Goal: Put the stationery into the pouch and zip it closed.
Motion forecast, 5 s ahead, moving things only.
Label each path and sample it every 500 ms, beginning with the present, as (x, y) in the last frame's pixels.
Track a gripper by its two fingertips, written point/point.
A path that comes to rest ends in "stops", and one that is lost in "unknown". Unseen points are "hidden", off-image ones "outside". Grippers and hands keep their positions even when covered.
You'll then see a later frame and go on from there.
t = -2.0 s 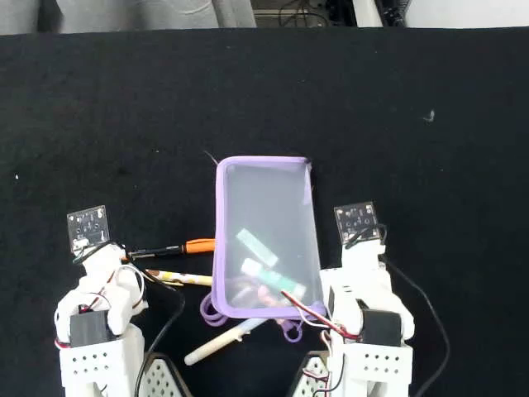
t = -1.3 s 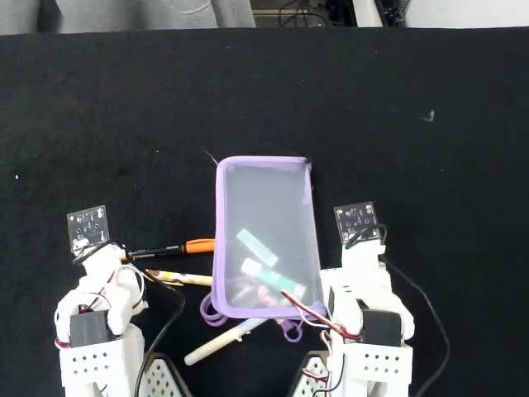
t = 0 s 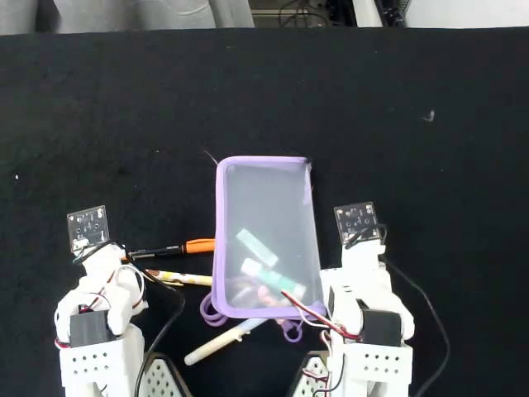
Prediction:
purple translucent zipper pouch: (267, 237) (267, 237) (267, 237) (267, 237) (267, 237) (267, 237) (267, 237) (266, 236) (266, 220) (286, 184) (293, 171)
right gripper: (352, 251)/(359, 250) (352, 248)/(359, 247) (353, 234)/(370, 230) (358, 233)/(395, 221) (345, 247)/(388, 228) (299, 265)/(330, 237) (261, 286)/(279, 250) (251, 312)/(258, 278) (251, 293)/(255, 278) (268, 254)/(273, 243) (271, 248)/(276, 232)

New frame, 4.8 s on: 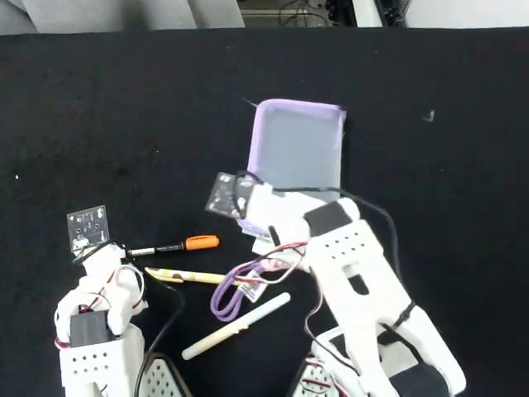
purple translucent zipper pouch: (293, 171) (293, 170) (293, 170) (294, 168) (294, 167) (292, 165) (289, 153) (279, 139) (248, 144) (248, 144) (249, 150)
left gripper: (108, 251)/(103, 252) (108, 251)/(103, 252) (108, 251)/(103, 252) (108, 251)/(103, 252) (108, 251)/(103, 252) (108, 251)/(103, 252) (108, 251)/(103, 252) (108, 251)/(103, 252) (108, 251)/(103, 252) (127, 252)/(121, 252) (147, 231)/(140, 231)
right gripper: (272, 236)/(277, 224) (269, 266)/(274, 243) (268, 275)/(273, 251) (271, 271)/(276, 252) (273, 264)/(277, 252) (268, 250)/(271, 242) (254, 208)/(259, 201) (248, 160)/(255, 153) (211, 147)/(219, 140) stops

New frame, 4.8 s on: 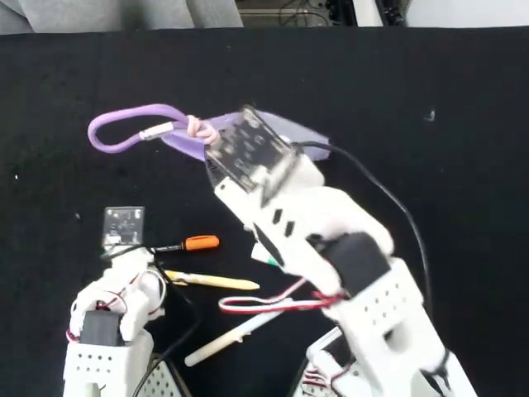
purple translucent zipper pouch: (248, 144) (250, 158) (252, 172) (255, 176) (252, 170) (254, 170) (279, 141) (279, 147) (269, 151) (311, 161) (331, 161)
left gripper: (139, 252)/(132, 251) (159, 200)/(152, 201) (179, 148)/(172, 150) (151, 141)/(145, 142) (186, 175)/(180, 175) (205, 159)/(199, 157) (244, 102)/(238, 99) (237, 68)/(231, 67) (231, 79)/(224, 79) (277, 90)/(271, 89) (294, 126)/(288, 124)
right gripper: (208, 149)/(218, 140) (216, 153)/(227, 142) (224, 156)/(236, 144) (223, 156)/(236, 143) (227, 151)/(241, 136) (227, 151)/(241, 136) (229, 152)/(243, 138) (226, 142)/(241, 129) (217, 121)/(233, 108) (301, 99)/(320, 90) (343, 89)/(362, 86)

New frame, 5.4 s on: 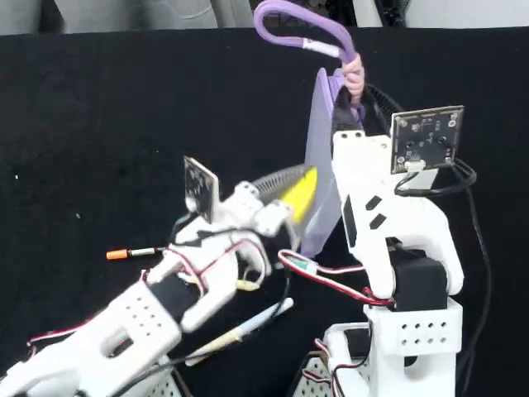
purple translucent zipper pouch: (331, 161) (351, 163) (365, 179) (369, 198) (371, 199) (360, 194) (326, 162) (302, 156) (312, 157) (364, 164) (370, 174)
left gripper: (315, 168)/(309, 165) (335, 202)/(331, 200) (343, 221)/(339, 217) (343, 226)/(339, 223) (356, 257)/(351, 252) (361, 270)/(357, 264) (332, 219)/(327, 214) (300, 185)/(295, 181) (293, 156)/(288, 153) (339, 175)/(334, 170) (293, 154)/(287, 151)
right gripper: (345, 86)/(364, 83) (383, 95)/(401, 92) (395, 128)/(410, 125) (400, 163)/(414, 157) (400, 162)/(414, 156) (387, 153)/(401, 147) (368, 186)/(380, 179) (356, 209)/(366, 201) (354, 210)/(364, 202) (354, 210)/(364, 202) (355, 203)/(365, 194)

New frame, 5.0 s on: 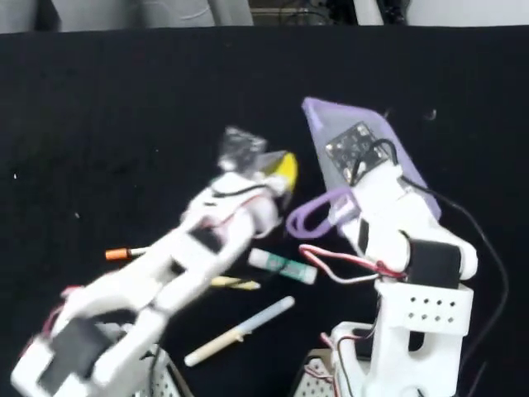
purple translucent zipper pouch: (370, 174) (343, 172) (328, 173) (321, 175) (314, 177) (311, 178) (311, 176) (311, 176) (311, 171) (312, 162) (314, 160)
left gripper: (293, 154)/(287, 151) (231, 172)/(225, 170) (214, 186)/(205, 183) (227, 197)/(213, 191) (240, 209)/(222, 199) (246, 216)/(223, 201) (246, 223)/(224, 207) (255, 229)/(225, 210) (251, 217)/(228, 202) (250, 207)/(223, 193) (259, 225)/(237, 207)
right gripper: (355, 203)/(365, 194) (308, 200)/(317, 192) (282, 196)/(292, 188) (272, 190)/(282, 182) (262, 185)/(271, 176) (260, 184)/(269, 175) (260, 184)/(269, 175) (260, 184)/(269, 175) (261, 185)/(270, 177) (263, 188)/(272, 180) (265, 189)/(274, 180)

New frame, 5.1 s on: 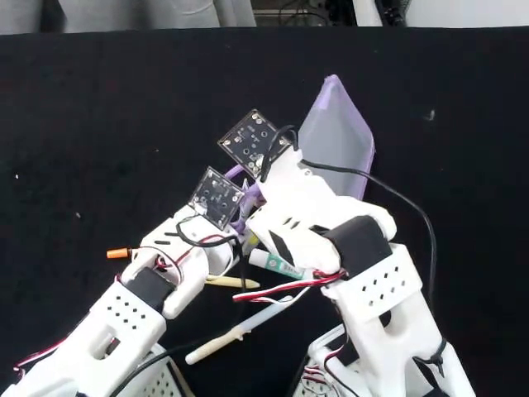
purple translucent zipper pouch: (314, 160) (324, 159) (339, 177) (341, 175) (337, 173) (335, 172) (334, 171) (334, 170) (336, 169) (331, 165) (322, 160)
left gripper: (261, 230)/(241, 211) (260, 225)/(241, 209) (232, 191)/(223, 187) (246, 218)/(235, 211) (274, 240)/(254, 219) (279, 233)/(257, 212) (283, 227)/(260, 206) (287, 220)/(265, 200) (286, 209)/(271, 194) (273, 188)/(265, 182) (256, 179)/(249, 175)
right gripper: (265, 189)/(274, 180) (271, 187)/(280, 179) (303, 194)/(312, 186) (309, 195)/(318, 186) (296, 192)/(305, 183) (295, 190)/(304, 182) (293, 189)/(302, 181) (293, 189)/(302, 180) (294, 188)/(303, 180) (304, 186)/(314, 178) (325, 184)/(334, 175)

